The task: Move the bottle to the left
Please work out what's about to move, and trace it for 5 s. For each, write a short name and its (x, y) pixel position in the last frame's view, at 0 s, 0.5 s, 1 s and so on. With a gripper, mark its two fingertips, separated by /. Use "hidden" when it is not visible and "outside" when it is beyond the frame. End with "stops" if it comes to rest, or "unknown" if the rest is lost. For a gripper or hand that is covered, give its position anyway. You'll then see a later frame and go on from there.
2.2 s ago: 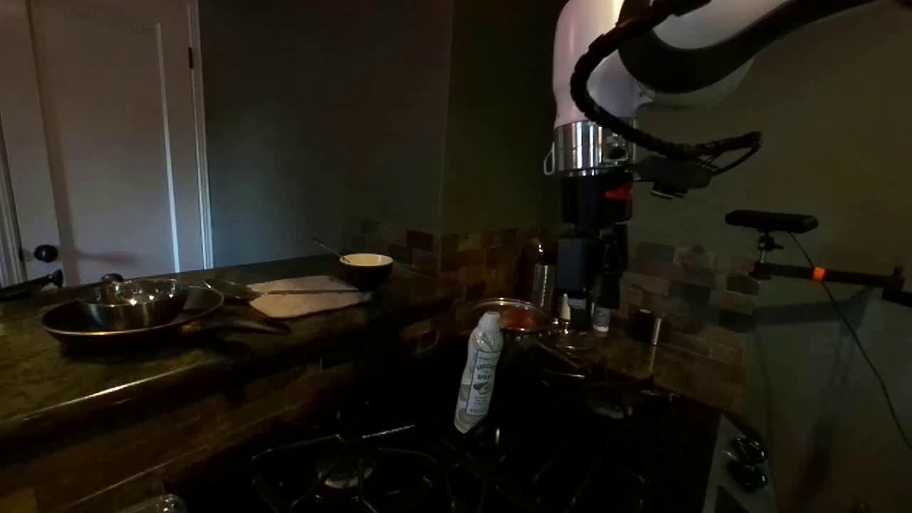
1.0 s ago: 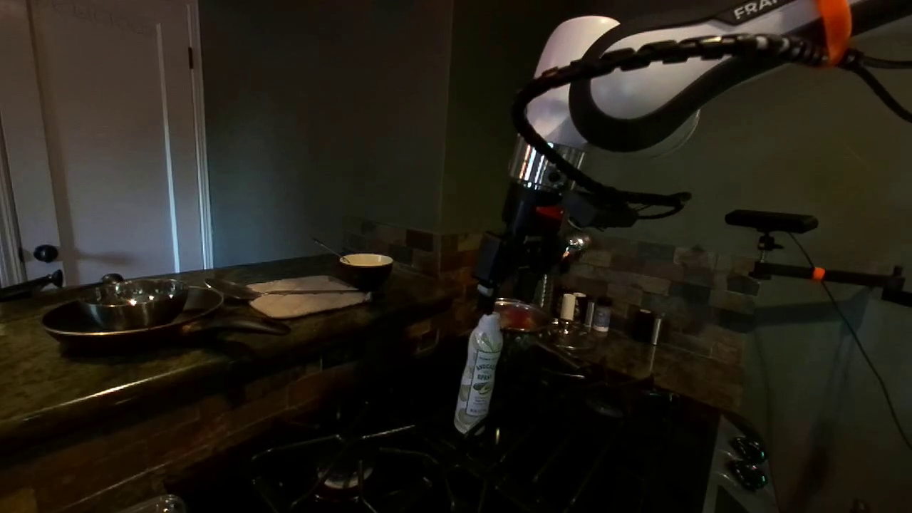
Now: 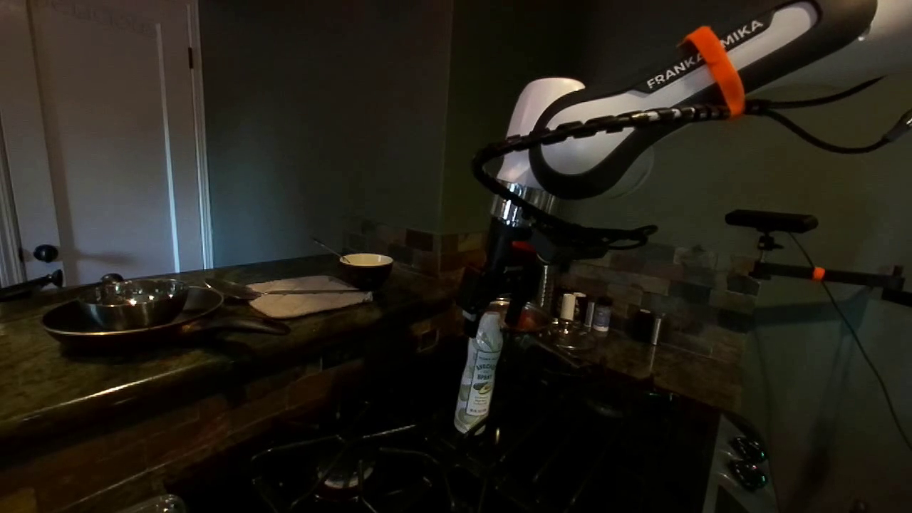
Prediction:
white and green spray bottle: (479, 375) (479, 375) (479, 375) (484, 366) (492, 353) (500, 339) (490, 361) (463, 394) (338, 449) (214, 502) hidden
gripper: (510, 325)/(472, 336) (513, 335)/(476, 348) (507, 342)/(473, 355) (500, 346)/(476, 355) (504, 330)/(480, 338) (521, 299)/(502, 309) (520, 298)/(515, 324) (478, 323)/(481, 365) (378, 309)/(375, 359) (221, 433)/outside outside

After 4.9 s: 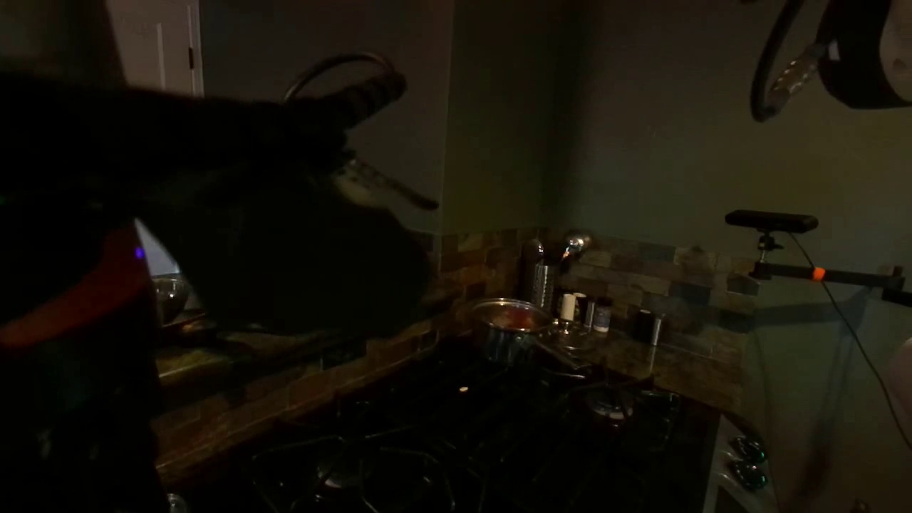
gripper: outside outside outside outside outside outside outside outside outside (66, 512)/outside outside

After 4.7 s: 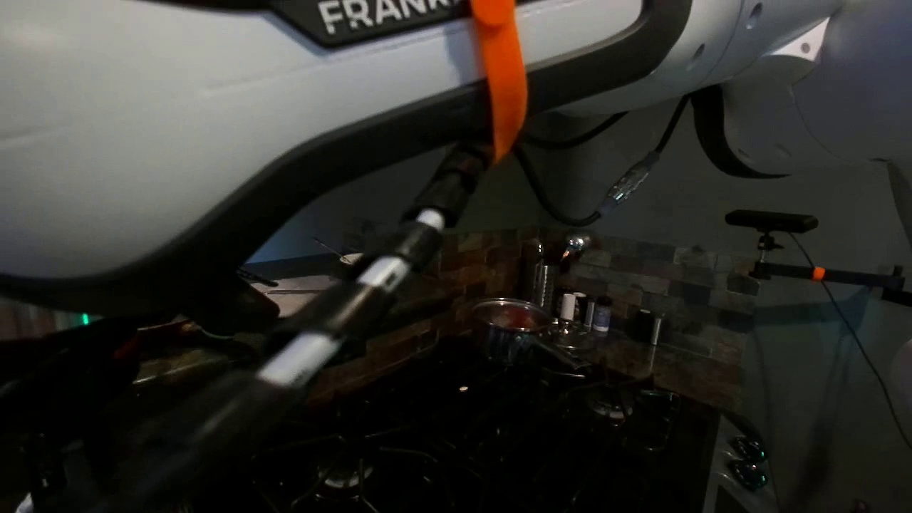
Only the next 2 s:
gripper: (79, 510)/outside outside outside outside (84, 494)/outside

